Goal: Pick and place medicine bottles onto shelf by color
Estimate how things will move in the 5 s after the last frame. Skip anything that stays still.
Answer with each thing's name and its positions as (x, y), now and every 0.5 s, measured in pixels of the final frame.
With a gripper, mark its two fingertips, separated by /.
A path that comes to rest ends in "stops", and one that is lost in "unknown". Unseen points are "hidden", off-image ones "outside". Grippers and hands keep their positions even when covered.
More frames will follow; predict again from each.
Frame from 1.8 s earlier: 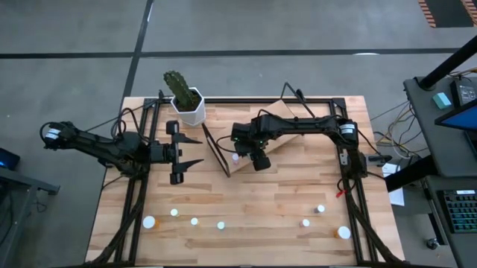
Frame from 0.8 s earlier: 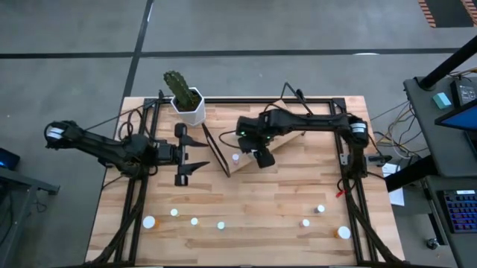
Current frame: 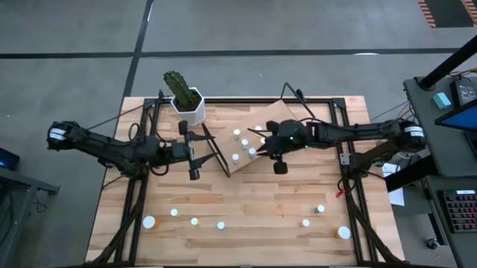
blue bottle with white cap: (252, 153) (252, 153) (252, 153) (252, 153) (253, 152) (261, 136) (294, 123) (293, 129) hidden hidden hidden
robot's left gripper: (215, 138)/(218, 151) (212, 130)/(216, 143) stops
robot's right gripper: (257, 154)/(256, 152) (256, 146)/(256, 145) (251, 154)/(253, 144) (251, 156)/(252, 146) (251, 153)/(251, 149) (262, 136)/(263, 131) (291, 122)/(295, 120) (292, 128)/(296, 126) (288, 129)/(292, 127) stops

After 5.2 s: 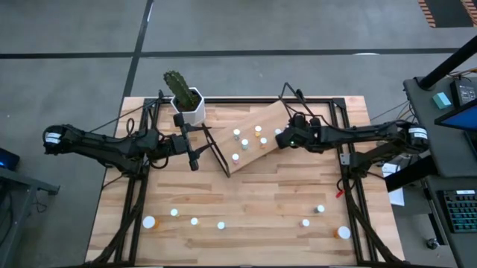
robot's left gripper: (212, 128)/(216, 141) (213, 131)/(216, 145) (222, 149)/(221, 163) (228, 186)/(230, 197) (217, 214)/(220, 226) (221, 219)/(223, 231) (222, 221)/(223, 233) (222, 222)/(224, 231) (222, 226)/(223, 231) (237, 211)/(238, 217) (257, 165)/(258, 170)
robot's right gripper: (286, 128)/(293, 125) (285, 129)/(290, 125) (284, 145)/(286, 139) (287, 161)/(286, 154) (289, 162)/(288, 156) (289, 163)/(288, 157) (289, 163)/(288, 157) (289, 163)/(288, 157) (289, 163)/(288, 157) (289, 163)/(289, 158) (297, 162)/(296, 156)

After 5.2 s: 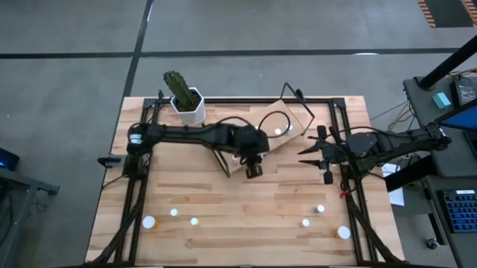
robot's left gripper: (260, 154)/(261, 159) (255, 152)/(256, 156) (251, 151)/(252, 156) (253, 150)/(254, 155) (253, 150)/(255, 154) (253, 150)/(254, 154) (252, 150)/(254, 154) (251, 150)/(253, 154) (251, 148)/(254, 154) (252, 144)/(255, 151) (255, 162)/(255, 164)

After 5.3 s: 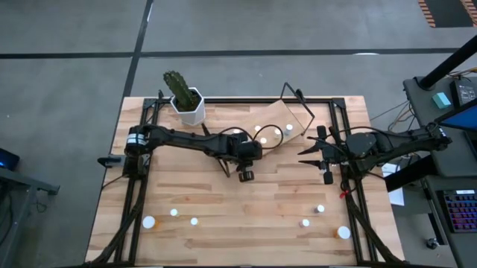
robot's left gripper: (251, 159)/(251, 159) (252, 156)/(252, 156) (253, 155)/(253, 155) (255, 171)/(255, 172) (228, 201)/(228, 201) (200, 213)/(202, 225) (193, 213)/(195, 227) (195, 212)/(196, 225) (195, 215)/(197, 228) (194, 215)/(195, 227) (195, 220)/(195, 226)
robot's right gripper: (298, 161)/(297, 156) (298, 161)/(297, 156) (298, 161)/(297, 156) (297, 161)/(296, 155) (286, 167)/(285, 161) stops

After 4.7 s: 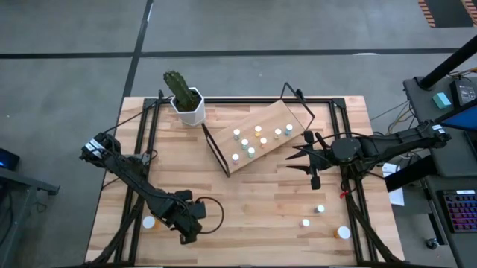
robot's left gripper: (194, 216)/(195, 226) (196, 221)/(196, 226) (226, 214)/(227, 219) (246, 142)/(247, 147) (248, 107)/(248, 111) (245, 114)/(246, 118) (247, 115)/(248, 119) (245, 119)/(245, 123) (247, 118)/(248, 123) stops

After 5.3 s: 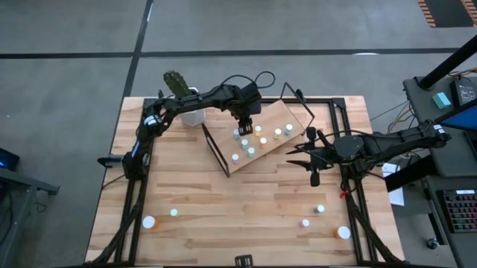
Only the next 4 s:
robot's left gripper: (248, 117)/(249, 122) (248, 117)/(249, 122) (248, 115)/(249, 124) (247, 107)/(249, 118) (251, 137)/(250, 151) (233, 139)/(233, 153) (220, 130)/(223, 143) stops
robot's right gripper: (286, 161)/(286, 155) (286, 161)/(286, 155) (286, 161)/(286, 155) (286, 161)/(286, 155) (280, 160)/(280, 156) (263, 136)/(263, 136) (262, 122)/(262, 122) (264, 126)/(264, 126) (261, 126)/(261, 126)

